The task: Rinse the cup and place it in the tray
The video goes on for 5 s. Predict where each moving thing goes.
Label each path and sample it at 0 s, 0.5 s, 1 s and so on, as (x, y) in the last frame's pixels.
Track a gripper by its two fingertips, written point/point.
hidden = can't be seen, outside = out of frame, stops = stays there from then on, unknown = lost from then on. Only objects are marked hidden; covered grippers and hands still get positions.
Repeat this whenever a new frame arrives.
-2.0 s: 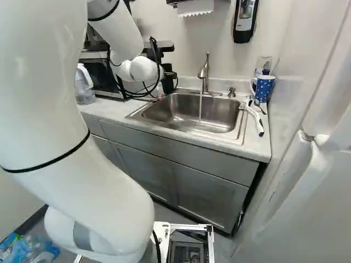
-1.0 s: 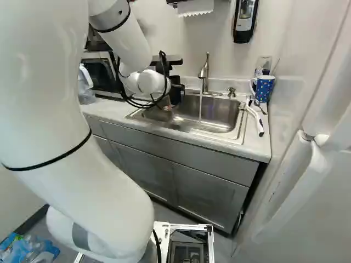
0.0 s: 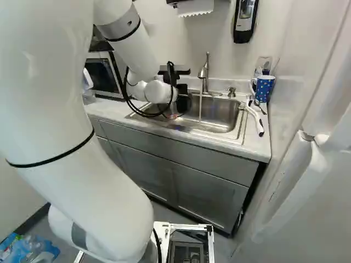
dark plastic cup: (182, 98) (185, 99) (190, 100) (195, 100) (197, 100) (199, 101) stops
black robot gripper: (179, 94)/(190, 96) (182, 94)/(192, 97) (187, 95)/(197, 98) (192, 96)/(203, 99) (194, 96)/(205, 99) (196, 96)/(208, 99) stops

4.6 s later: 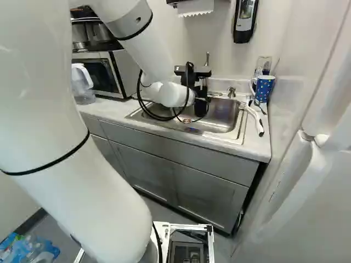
dark plastic cup: (201, 101) (201, 101) (201, 101) (201, 101) (201, 101) (199, 101) (193, 100) (187, 97) (181, 94) (175, 90) (174, 86)
black robot gripper: (198, 96)/(210, 99) (198, 96)/(210, 99) (198, 96)/(210, 99) (198, 96)/(210, 99) (198, 96)/(210, 99) (197, 96)/(208, 99) (190, 96)/(201, 98) (184, 92)/(195, 95) (178, 88)/(190, 91) (173, 84)/(184, 87) (171, 80)/(183, 83)

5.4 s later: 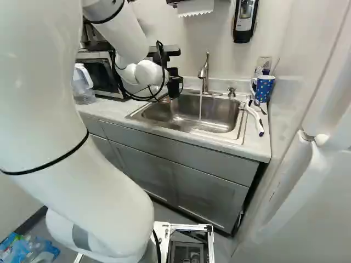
dark plastic cup: (173, 83) (172, 78) (172, 73) (172, 73) (171, 72) (170, 71) (170, 70) (170, 69) (171, 67) stops
black robot gripper: (170, 77)/(182, 80) (169, 72)/(181, 74) (169, 67)/(181, 70) (169, 67)/(181, 71) (171, 65)/(180, 73) (172, 64)/(178, 75) (174, 63)/(176, 77) (175, 63)/(174, 79) (178, 64)/(172, 79) (179, 65)/(169, 77) (180, 66)/(169, 76)

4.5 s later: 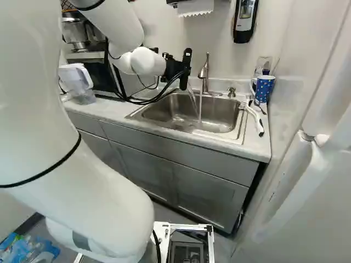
black robot gripper: (179, 65)/(169, 77) (180, 66)/(169, 76) (180, 67)/(168, 76) (180, 66)/(169, 76) (179, 65)/(170, 77) (177, 64)/(172, 78) (175, 63)/(175, 78) (174, 63)/(177, 78) (172, 64)/(178, 76) (171, 65)/(180, 73) (169, 67)/(181, 71)

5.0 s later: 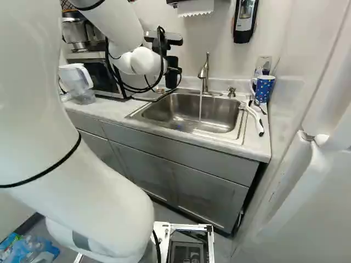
dark plastic cup: (172, 72) (169, 72) (167, 72) (162, 71) (157, 71) (154, 75) (155, 80) (154, 82) stops
black robot gripper: (169, 67)/(181, 71) (167, 67)/(179, 70) (165, 66)/(177, 68) (159, 66)/(171, 68) (154, 66)/(165, 68) (152, 70)/(163, 72) (151, 75)/(162, 77) (152, 74)/(163, 77) (152, 72)/(165, 74) (152, 70)/(166, 72) (152, 64)/(166, 67)

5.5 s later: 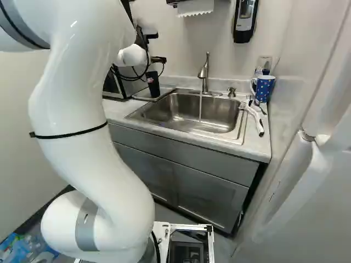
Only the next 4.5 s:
black robot gripper: (152, 58)/(166, 60) (158, 56)/(172, 58) (166, 56)/(180, 58) (174, 56)/(188, 58) (182, 56)/(196, 58) (184, 51)/(198, 54) (188, 48)/(202, 50) (193, 44)/(206, 46) (197, 40)/(211, 42) (198, 40)/(212, 42)

